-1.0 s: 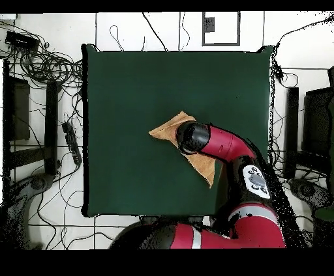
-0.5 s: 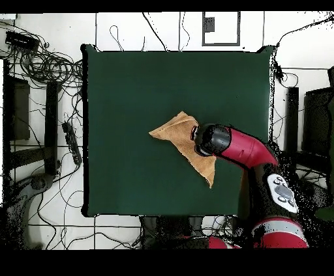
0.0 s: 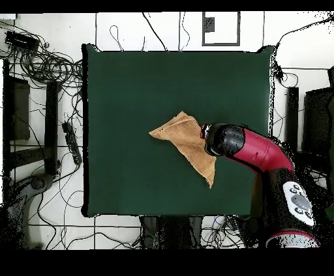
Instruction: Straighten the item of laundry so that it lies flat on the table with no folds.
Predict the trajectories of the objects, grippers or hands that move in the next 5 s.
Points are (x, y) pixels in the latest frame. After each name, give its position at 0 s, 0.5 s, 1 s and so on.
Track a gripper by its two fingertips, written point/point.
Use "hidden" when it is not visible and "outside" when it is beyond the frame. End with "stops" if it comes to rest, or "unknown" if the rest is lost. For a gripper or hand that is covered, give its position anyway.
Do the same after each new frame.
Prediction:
gripper: (210, 130)/(220, 132) (211, 131)/(222, 133) (214, 126)/(225, 129) (216, 121)/(227, 123) (214, 119)/(225, 121) (209, 118)/(219, 120) (200, 115)/(210, 117) (193, 111)/(204, 113) (191, 114)/(201, 116) (190, 118)/(200, 120) (187, 117)/(197, 119)

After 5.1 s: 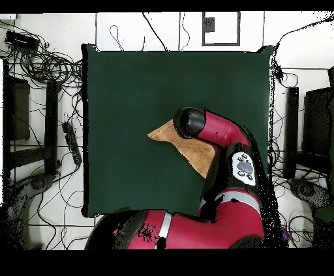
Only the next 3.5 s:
tan towel: (189, 144) (189, 143) (189, 143) (190, 143) (192, 139) (193, 133) stops
gripper: (186, 117)/(196, 119) (190, 118)/(190, 118) (190, 118)/(190, 118) (191, 117)/(191, 117) (196, 116)/(196, 116) (202, 113)/(202, 113) (199, 116)/(199, 116) (201, 117)/(201, 117)

